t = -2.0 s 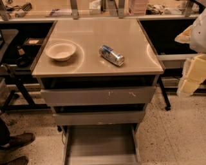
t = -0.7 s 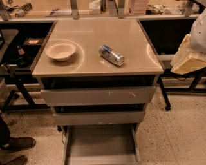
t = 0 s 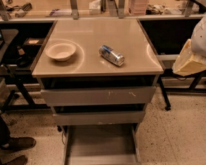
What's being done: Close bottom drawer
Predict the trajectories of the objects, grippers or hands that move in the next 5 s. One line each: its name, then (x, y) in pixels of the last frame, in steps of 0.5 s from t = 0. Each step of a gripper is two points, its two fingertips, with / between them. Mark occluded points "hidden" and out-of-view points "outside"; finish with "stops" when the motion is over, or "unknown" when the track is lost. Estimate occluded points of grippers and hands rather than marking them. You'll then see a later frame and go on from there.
robot gripper with yellow fingers: (173, 67)/(173, 72) (174, 95)/(175, 99) (170, 124)/(172, 129) (167, 146)/(168, 151) (165, 154)/(167, 160) outside outside outside outside outside outside

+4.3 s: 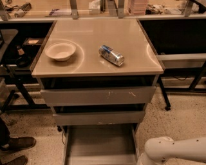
gray bottom drawer: (101, 147) (101, 147) (101, 147) (101, 147) (101, 147) (101, 147) (101, 146) (101, 143) (101, 137) (101, 135) (101, 133)
robot gripper with yellow fingers: outside outside outside outside outside outside outside outside (122, 163)/(121, 164) (119, 158)/(119, 161) (118, 156)/(117, 158)

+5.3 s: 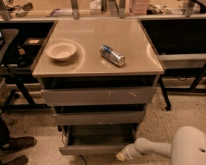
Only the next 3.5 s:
gray bottom drawer: (101, 132) (101, 126) (100, 123) (100, 123) (100, 122) (100, 121) stops
robot gripper with yellow fingers: (117, 154)/(117, 157) (112, 147)/(112, 149) (111, 144)/(111, 147) (109, 142)/(110, 145) (108, 140)/(109, 142) (107, 137)/(107, 140) (106, 135)/(106, 138) (107, 137)/(108, 139)

